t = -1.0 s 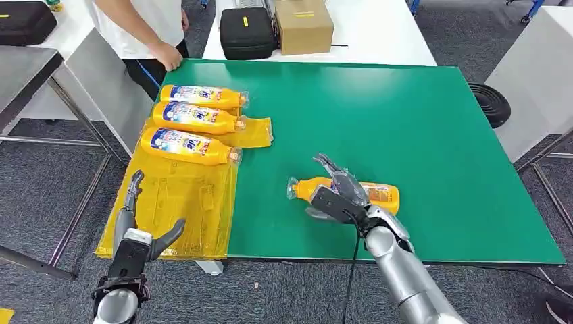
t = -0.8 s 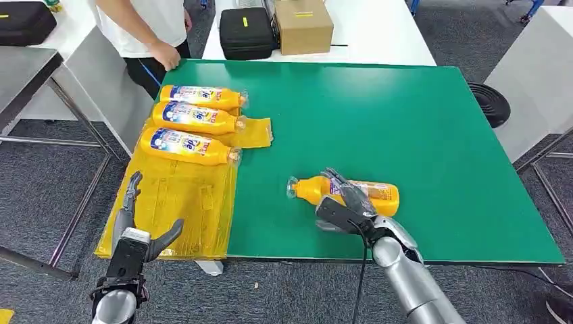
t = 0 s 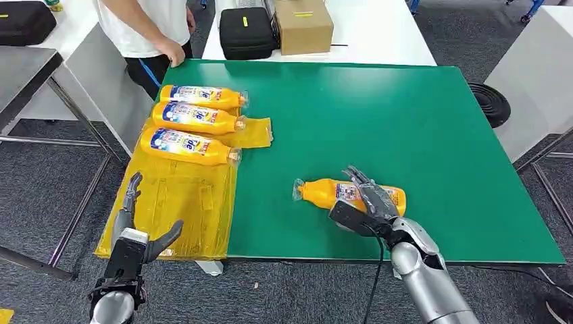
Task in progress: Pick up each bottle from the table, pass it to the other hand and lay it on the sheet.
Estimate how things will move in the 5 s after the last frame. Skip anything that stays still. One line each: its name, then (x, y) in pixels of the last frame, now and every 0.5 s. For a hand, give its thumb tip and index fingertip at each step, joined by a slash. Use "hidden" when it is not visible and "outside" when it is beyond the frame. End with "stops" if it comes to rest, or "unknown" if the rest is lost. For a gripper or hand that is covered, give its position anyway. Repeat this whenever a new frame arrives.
orange drink bottle: (352, 196) (352, 194) (352, 187) (351, 182) (348, 179) (346, 178) (331, 172) (310, 162) (287, 167) (264, 182) (256, 194)
left robot hand: (181, 222)/(140, 175) (178, 220)/(136, 174) (182, 220)/(141, 173) (185, 217)/(145, 172) (187, 214)/(148, 170) (188, 213)/(149, 169) (184, 219)/(145, 176) (177, 219)/(145, 189) (186, 212)/(176, 192) (204, 204)/(215, 187) (210, 203)/(220, 182)
right robot hand: (338, 224)/(345, 170) (346, 217)/(351, 165) (363, 206)/(373, 161) (367, 201)/(379, 162) (363, 199)/(375, 164) (361, 197)/(373, 166) (347, 193)/(358, 163) (330, 191)/(342, 155) (310, 201)/(321, 159) (290, 216)/(298, 173) (283, 226)/(288, 184)
human hand on the right: (192, 23)/(191, 34) (194, 22)/(192, 33) (194, 22)/(191, 32) (193, 23)/(190, 32) (192, 23)/(190, 33) (192, 23)/(190, 33) (192, 22)/(190, 32) (191, 22)/(189, 32) (200, 17)/(198, 27) (214, 8)/(211, 19) (216, 5)/(212, 16)

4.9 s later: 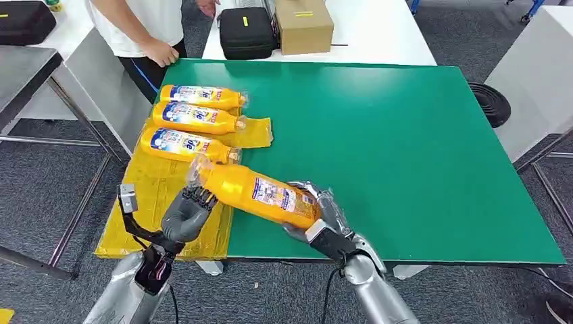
orange drink bottle: (257, 193) (252, 195) (249, 197) (245, 196) (238, 195) (233, 194) (233, 196) (220, 190) (197, 178) (181, 164) (152, 139)
left robot hand: (209, 201)/(218, 185) (216, 210)/(227, 168) (223, 212)/(234, 159) (230, 207)/(236, 156) (234, 200)/(236, 152) (235, 199)/(235, 159) (239, 200)/(235, 165) (233, 194)/(224, 160) (217, 181)/(202, 151) (198, 173)/(194, 143) (161, 156)/(185, 126)
right robot hand: (284, 226)/(289, 183) (279, 227)/(284, 185) (276, 229)/(280, 187) (272, 230)/(275, 187) (265, 230)/(269, 187) (258, 232)/(264, 190) (256, 237)/(264, 187) (269, 231)/(276, 174) (299, 215)/(297, 161) (320, 211)/(308, 159) (336, 211)/(323, 160)

